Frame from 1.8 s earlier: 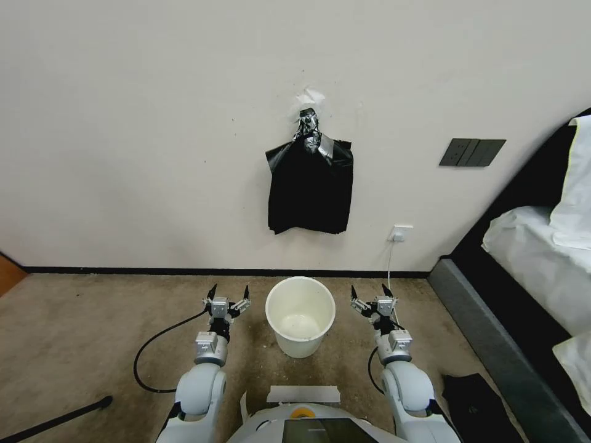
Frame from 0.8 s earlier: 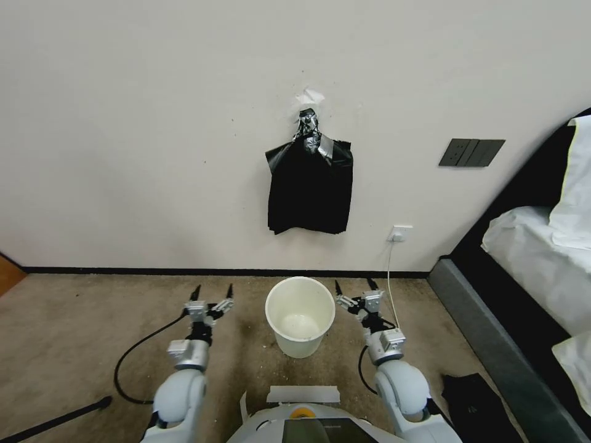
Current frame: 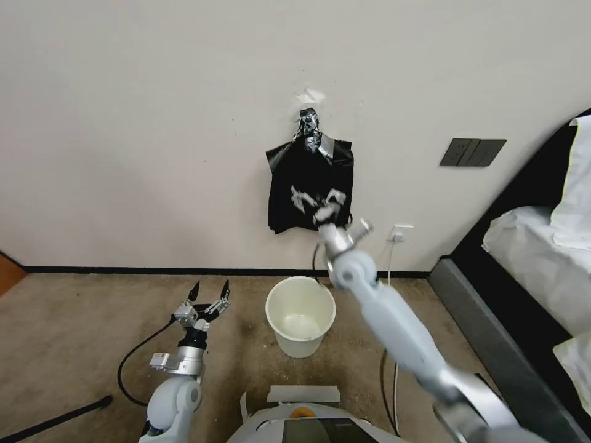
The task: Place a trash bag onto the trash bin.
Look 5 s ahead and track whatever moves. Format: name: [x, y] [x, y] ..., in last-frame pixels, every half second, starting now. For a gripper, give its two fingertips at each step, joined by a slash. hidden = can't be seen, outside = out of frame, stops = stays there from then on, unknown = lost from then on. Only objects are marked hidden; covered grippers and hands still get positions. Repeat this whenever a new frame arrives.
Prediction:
robot's left gripper: [200, 283]/[228, 281] [201, 287]/[229, 285] [203, 288]/[230, 286] [201, 290]/[229, 287] [201, 290]/[228, 287] [201, 290]/[228, 287] [200, 287]/[227, 285] [201, 260]/[230, 262] [230, 203]/[256, 212] [277, 162]/[304, 175] [283, 172]/[305, 182]
robot's right gripper: [311, 186]/[289, 179] [317, 153]/[294, 139] [320, 144]/[299, 133] [314, 140]/[307, 136] [311, 142]/[311, 142] [311, 164]/[311, 164] [306, 182]/[306, 182] [303, 210]/[303, 210] [292, 230]/[292, 230] [290, 224]/[290, 224] [294, 218]/[294, 218]

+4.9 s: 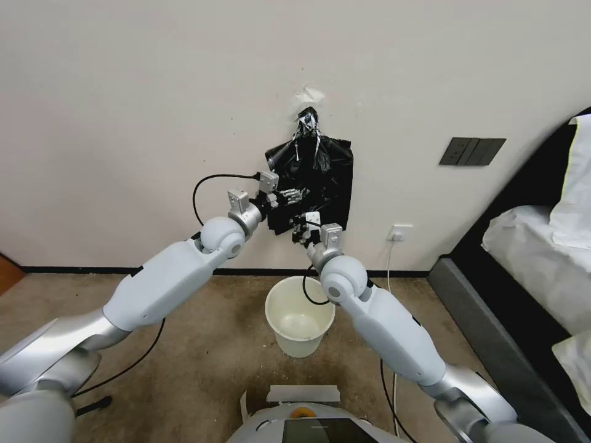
black plastic trash bag: [309, 180] [309, 180] [309, 180] [307, 180] [307, 181] [304, 181] [301, 181] [299, 182] [296, 197] [289, 221] [285, 250]
robot's left gripper: [284, 172]/[307, 182] [289, 174]/[300, 178] [298, 178]/[298, 178] [283, 164]/[283, 164] [277, 164]/[277, 164] [278, 163]/[278, 163] [275, 163]/[275, 163] [275, 164]/[276, 164] [272, 199]/[272, 199] [254, 201]/[254, 201] [251, 212]/[251, 212]
robot's right gripper: [293, 219]/[293, 219] [295, 216]/[295, 216] [296, 213]/[295, 213] [297, 210]/[294, 210] [327, 177]/[305, 181] [316, 167]/[288, 178] [309, 176]/[298, 180] [305, 173]/[305, 173] [307, 208]/[307, 208] [315, 208]/[315, 208] [326, 232]/[326, 232]

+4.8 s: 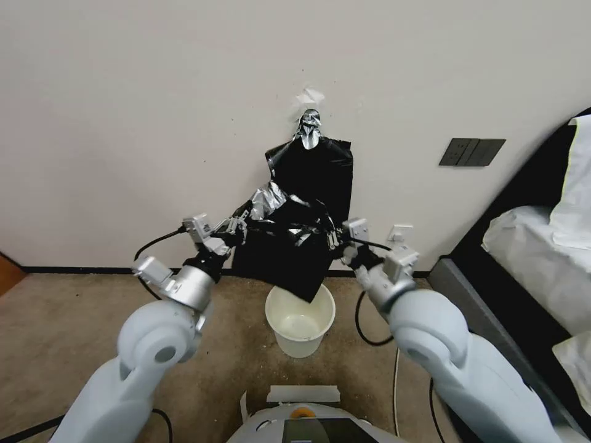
black plastic trash bag: [283, 242] [288, 263] [289, 259] [298, 264] [307, 277] [300, 287] [297, 296] [288, 301] [283, 301] [288, 304] [293, 309]
robot's left gripper: [249, 204]/[250, 204] [267, 217]/[267, 217] [272, 215]/[272, 215] [284, 226]/[284, 226] [294, 240]/[294, 240] [273, 260]/[274, 260] [264, 290]/[264, 290] [247, 295]/[247, 295] [246, 300]/[246, 300] [251, 305]/[251, 305] [254, 322]/[255, 322]
robot's right gripper: [322, 223]/[322, 223] [321, 229]/[321, 229] [316, 235]/[315, 235] [319, 243]/[319, 243] [320, 257]/[320, 257] [317, 280]/[317, 280] [321, 299]/[321, 299] [310, 301]/[310, 301] [302, 299]/[302, 299] [319, 306]/[319, 306] [328, 321]/[328, 321]

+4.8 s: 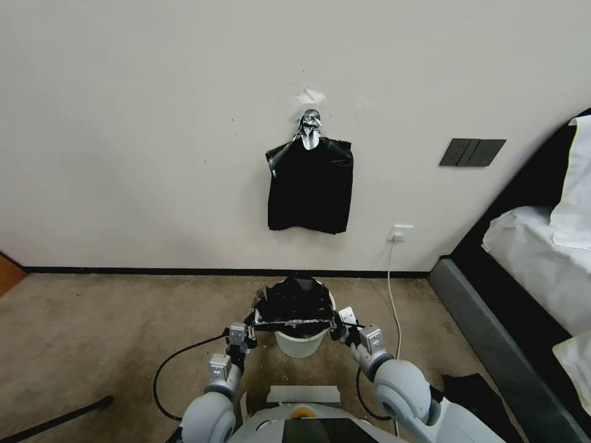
black plastic trash bag: [293, 306] [293, 312] [293, 317] [294, 321] [295, 322] [293, 320] stops
robot's left gripper: [253, 315]/[253, 316] [255, 328]/[255, 328] [256, 331]/[256, 331] [257, 329]/[259, 329] [253, 329]/[270, 334] [243, 320]/[268, 333] [246, 315]/[272, 326] [249, 315]/[274, 326] [251, 312]/[277, 324] [235, 292]/[267, 301] [170, 289]/[211, 290]
robot's right gripper: [325, 310]/[325, 310] [330, 327]/[330, 327] [332, 331]/[332, 331] [331, 331]/[330, 332] [340, 327]/[325, 336] [340, 320]/[315, 336] [333, 314]/[310, 331] [326, 308]/[305, 327] [331, 286]/[308, 302] [340, 265]/[316, 280] [318, 259]/[307, 280]

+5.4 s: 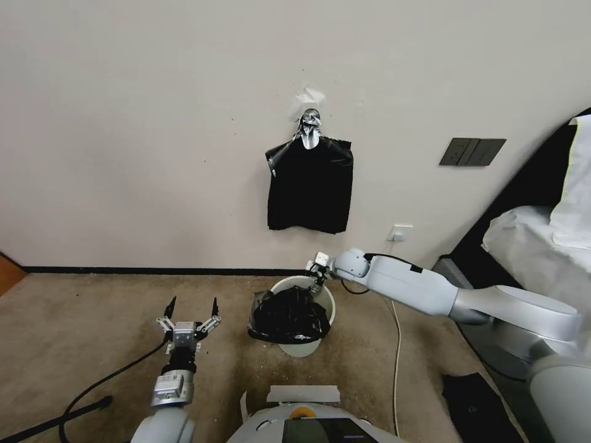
black plastic trash bag: [288, 317] [286, 316] [284, 315] [280, 303] [276, 295] [277, 305] stops
white trash bin: [300, 316] [299, 315] [297, 314] [296, 306] [295, 302] [294, 315] [296, 320] stops
robot's left gripper: [177, 300]/[216, 300] [187, 304]/[224, 305] [190, 305]/[227, 306] [188, 307]/[225, 307] [167, 295]/[206, 292] [174, 294]/[211, 292] [208, 299]/[238, 299] [211, 293]/[240, 293] [211, 297]/[241, 296] [219, 287]/[248, 288] [246, 297]/[271, 300]
robot's right gripper: [313, 269]/[306, 291] [306, 278]/[301, 292] [306, 283]/[304, 286] [307, 277]/[306, 277] [322, 290]/[322, 290] [324, 310]/[324, 310] [327, 307]/[315, 304] [327, 285]/[300, 285] [312, 294]/[288, 296] [302, 298]/[290, 300] [296, 298]/[296, 298]

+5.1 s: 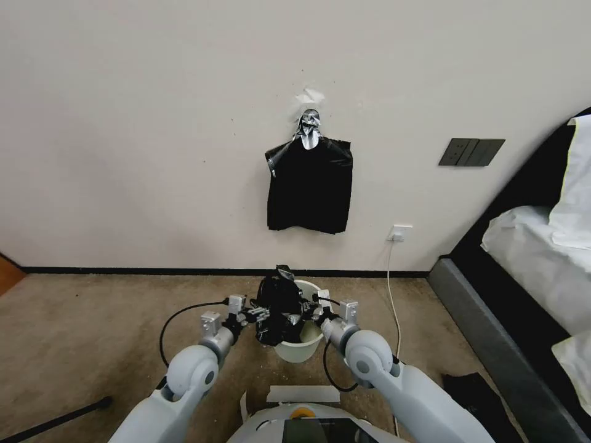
black plastic trash bag: [280, 305] [282, 305] [284, 305] [284, 304] [281, 302] [281, 297] [285, 292] [289, 286] [288, 281] stops
white trash bin: [296, 320] [296, 320] [296, 320] [295, 320] [292, 317] [291, 317] [292, 316] [293, 309] [289, 300] [290, 299] [295, 302]
robot's left gripper: [249, 299]/[274, 303] [257, 298]/[281, 301] [262, 307]/[281, 309] [264, 312]/[271, 312] [266, 301]/[266, 301] [261, 304]/[262, 304] [261, 294]/[261, 295] [264, 285]/[264, 284] [258, 285]/[259, 285] [257, 283]/[258, 283] [265, 295]/[266, 295]
robot's right gripper: [296, 298]/[296, 298] [299, 298]/[299, 298] [303, 300]/[303, 300] [304, 299]/[304, 299] [300, 294]/[300, 294] [304, 274]/[304, 274] [324, 273]/[323, 273] [328, 294]/[328, 294] [321, 300]/[320, 300] [318, 304]/[318, 304] [325, 279]/[325, 279]

